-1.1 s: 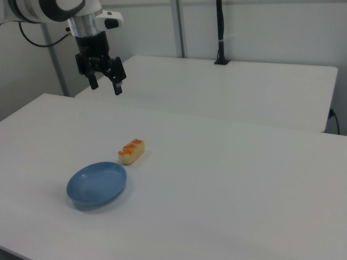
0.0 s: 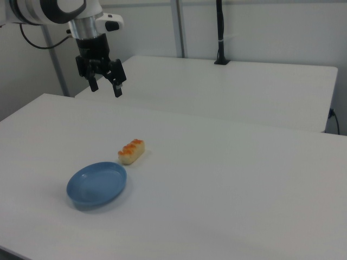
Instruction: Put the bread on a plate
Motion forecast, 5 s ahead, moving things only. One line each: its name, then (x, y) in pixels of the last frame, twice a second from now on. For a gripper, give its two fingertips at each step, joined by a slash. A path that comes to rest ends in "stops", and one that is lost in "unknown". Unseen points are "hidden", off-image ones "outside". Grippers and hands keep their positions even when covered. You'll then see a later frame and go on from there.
toasted bread roll: (132, 152) (132, 152) (132, 152) (132, 152) (132, 152) (132, 152) (132, 152) (130, 151) (120, 150) (111, 150) (100, 169)
gripper: (119, 96)/(97, 91) (121, 98)/(100, 93) (131, 101)/(110, 96) (139, 112)/(118, 108) (138, 131)/(119, 126) (141, 147)/(124, 143) (140, 151)/(126, 147) (140, 151)/(129, 148) (131, 145)/(120, 142) (120, 149)/(108, 146) (107, 172)/(95, 169)

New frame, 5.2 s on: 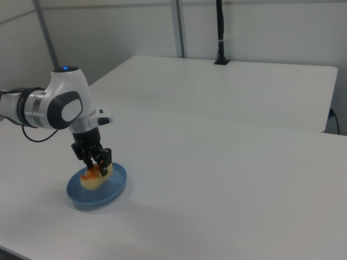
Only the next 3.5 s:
gripper: (105, 174)/(93, 171) (104, 181)/(93, 177) (109, 177)/(91, 171) (107, 148)/(88, 142) (111, 121)/(92, 115) (116, 100)/(95, 96) (123, 95)/(100, 91) (124, 93)/(101, 89)

